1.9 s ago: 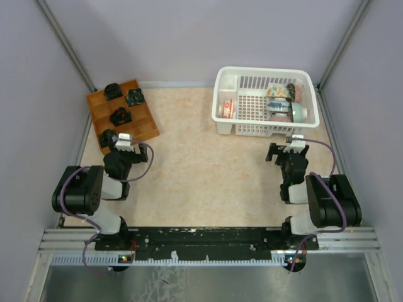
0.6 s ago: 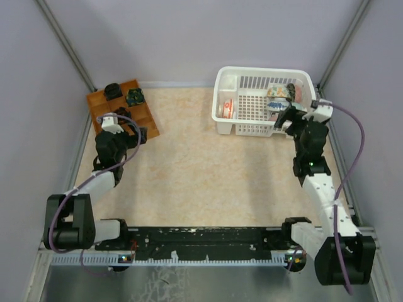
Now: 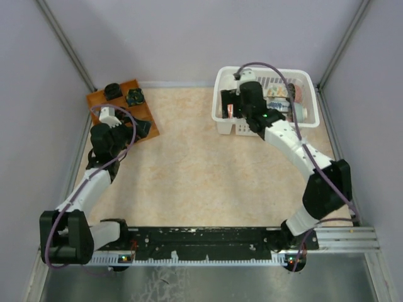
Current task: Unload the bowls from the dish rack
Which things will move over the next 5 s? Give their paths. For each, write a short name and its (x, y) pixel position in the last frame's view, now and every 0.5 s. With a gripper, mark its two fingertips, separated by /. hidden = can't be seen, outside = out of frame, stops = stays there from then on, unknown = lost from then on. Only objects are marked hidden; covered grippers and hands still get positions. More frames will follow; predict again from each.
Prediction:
orange and white patterned bowl: (227, 109) hidden (227, 109) (227, 109) (227, 109) (227, 109) (225, 109) (224, 108) (228, 92) (212, 88) (211, 122)
robot's left gripper: (137, 127)/(152, 122) (143, 129)/(158, 125) (148, 127)/(164, 125) (150, 125)/(166, 123) (148, 124)/(165, 122) (148, 124)/(164, 121) (148, 125)/(164, 122) (147, 125)/(164, 122) (147, 125)/(163, 122) (143, 124)/(160, 120) (139, 130)/(157, 126)
robot's right gripper: (224, 108)/(246, 104) (215, 110)/(237, 105) (232, 97)/(252, 98) (227, 102)/(243, 105) (226, 105)/(236, 109) (225, 102)/(230, 104) (225, 106)/(226, 107) (225, 105)/(225, 105) (227, 87)/(227, 87) (220, 80)/(220, 80) (195, 127)/(195, 127)

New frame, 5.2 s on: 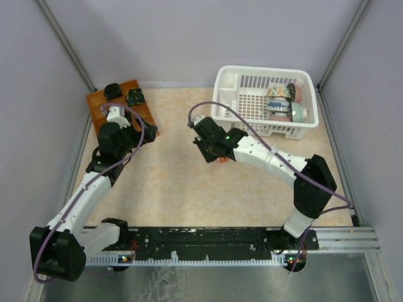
orange and white patterned bowl: (220, 152) (219, 165) hidden hidden hidden hidden (215, 177) stops
robot's left gripper: (139, 132)/(157, 127) (139, 132)/(157, 127) (138, 134)/(156, 129) (138, 135)/(156, 130) (137, 135)/(155, 130) (138, 135)/(156, 130) (152, 126)/(170, 122) (179, 101)/(197, 98) (203, 99)/(220, 98) (211, 104)/(227, 104) (217, 104)/(219, 104)
robot's right gripper: (207, 155)/(207, 155) (211, 174)/(212, 174) (210, 177)/(210, 177) (204, 184)/(205, 184) (197, 191)/(209, 182) (189, 174)/(207, 164) (230, 126)/(250, 124) (237, 106)/(257, 105) (254, 108)/(275, 109) (263, 110)/(284, 113) (264, 111)/(285, 113)

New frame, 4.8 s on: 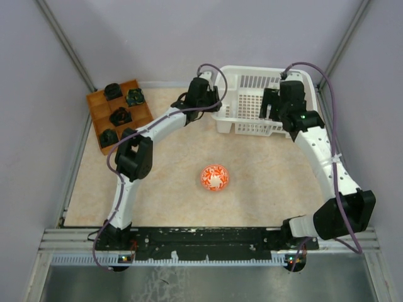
white dish rack: (264, 101) (259, 105) (241, 114) (225, 116) (221, 116) stops
pale green bowl: hidden hidden (275, 125) (260, 126) (257, 124) (256, 124) (256, 124) (256, 123) (258, 123) (258, 118) (263, 115)
pink bowl with dark patterned interior: hidden hidden (269, 103) hidden (251, 103) stops
cream floral bowl: hidden hidden (254, 102) hidden hidden hidden hidden hidden hidden (234, 101) hidden
blue and white bowl: hidden hidden (253, 118) (238, 119) hidden hidden hidden hidden hidden hidden hidden
reddish pink bowl: hidden (273, 125) (255, 132) (241, 134) (238, 133) (237, 133) (237, 133) (237, 133) hidden hidden hidden
robot's left gripper: (216, 105)/(223, 105) (212, 106)/(215, 106) (186, 119)/(190, 118) (171, 125)/(175, 124) (167, 126)/(170, 125) (167, 126)/(170, 125) (167, 126)/(170, 125) (167, 126)/(170, 125) (168, 125)/(171, 124) stops
robot's right gripper: (264, 110)/(286, 112) (265, 115)/(286, 117) (265, 118)/(286, 120) (243, 118)/(262, 113) (242, 124)/(257, 115) (245, 122)/(257, 115) (253, 120)/(257, 118) (261, 117)/(261, 117) (261, 115)/(261, 115) (260, 107)/(260, 107) (265, 107)/(265, 106)

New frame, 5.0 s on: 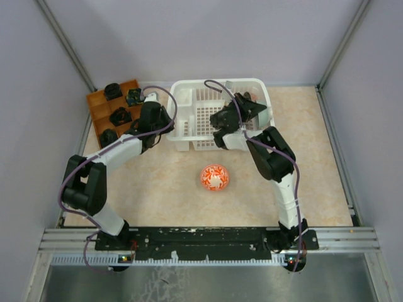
pale green bowl: (263, 115) (262, 116) (263, 123) (263, 122) (256, 120) (256, 114) (246, 113) (235, 118) (226, 133) (223, 162) (220, 170)
robot's left gripper: (169, 124)/(172, 123) (169, 124)/(172, 122) (169, 124)/(172, 123) (169, 124)/(172, 123) (169, 124)/(172, 123) (169, 124)/(172, 124) (169, 125)/(172, 124) (160, 127)/(171, 123) (152, 122)/(171, 116) (149, 120)/(169, 114) (147, 122)/(166, 117)
robot's right gripper: (265, 107)/(265, 106) (262, 106)/(262, 105) (262, 113)/(262, 112) (262, 111)/(262, 111) (254, 109)/(254, 108) (256, 103)/(256, 103) (253, 97)/(254, 96) (251, 106)/(252, 106) (239, 127)/(240, 127) (234, 159)/(235, 159) (230, 166)/(230, 166)

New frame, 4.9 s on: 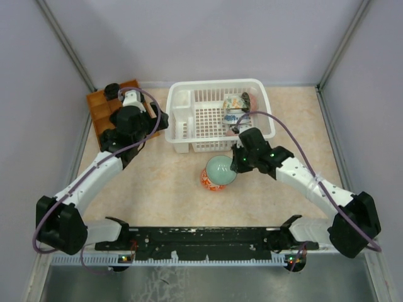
pale green bowl: (221, 170) (217, 172) (215, 173) (214, 175) stops
robot's right gripper: (232, 167)/(233, 167) (228, 170)/(228, 170) (226, 171)/(227, 171) (225, 171)/(227, 171) (223, 171)/(227, 170) (226, 169)/(228, 168) (226, 169)/(227, 169) (226, 171)/(226, 171) (223, 171)/(230, 170) (223, 157)/(232, 154) (233, 112)/(246, 108)

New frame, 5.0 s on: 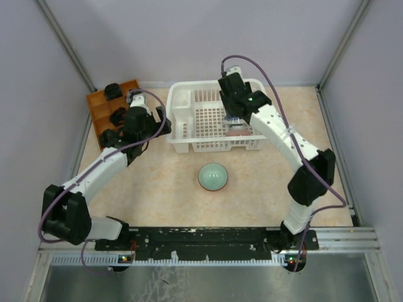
pink bowl with dark patterned interior: hidden hidden hidden hidden hidden hidden (251, 104) (253, 94) (251, 90) (247, 90) hidden
cream floral bowl: hidden (234, 102) (234, 102) (234, 102) (234, 102) (234, 102) hidden (235, 104) (230, 107) (212, 119) (205, 120)
robot's right gripper: (234, 110)/(247, 106) (242, 101)/(250, 97) (250, 98)/(257, 94) (248, 99)/(255, 96) (249, 102)/(254, 99) (253, 99)/(254, 99) (254, 100)/(254, 99) (253, 86)/(253, 86) (251, 86)/(252, 86) (253, 85)/(253, 85) (250, 89)/(251, 89)

